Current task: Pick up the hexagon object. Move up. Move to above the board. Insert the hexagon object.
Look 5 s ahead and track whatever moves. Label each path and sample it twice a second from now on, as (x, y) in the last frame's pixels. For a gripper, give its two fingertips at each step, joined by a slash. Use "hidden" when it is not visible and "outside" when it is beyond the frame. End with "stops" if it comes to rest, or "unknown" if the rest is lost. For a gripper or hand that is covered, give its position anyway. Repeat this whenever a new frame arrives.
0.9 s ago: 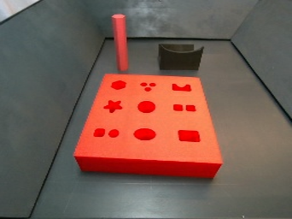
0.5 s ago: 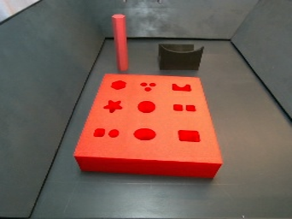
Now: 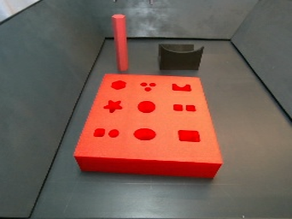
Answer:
red hexagonal peg: (120, 43) (120, 43) (120, 43) (120, 43) (120, 41) (120, 40) (119, 32) (117, 17) (111, 0) (115, 0) (124, 0)
gripper: (151, 4)/(119, 2) (138, 16)/(108, 12) (134, 25)/(105, 21) (134, 36)/(106, 32) (127, 35)/(114, 33) (126, 33)/(113, 32) (127, 24)/(114, 23) (124, 4)/(110, 3) outside outside outside

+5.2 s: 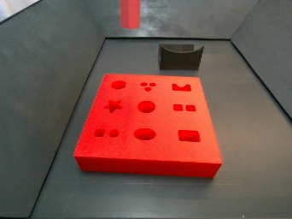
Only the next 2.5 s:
red hexagonal peg: (130, 0) (130, 4) (126, 20) (126, 37) (119, 44) (114, 50)
gripper: outside outside outside (138, 31)/(118, 30) (128, 39)/(109, 38) (125, 40)/(106, 39)

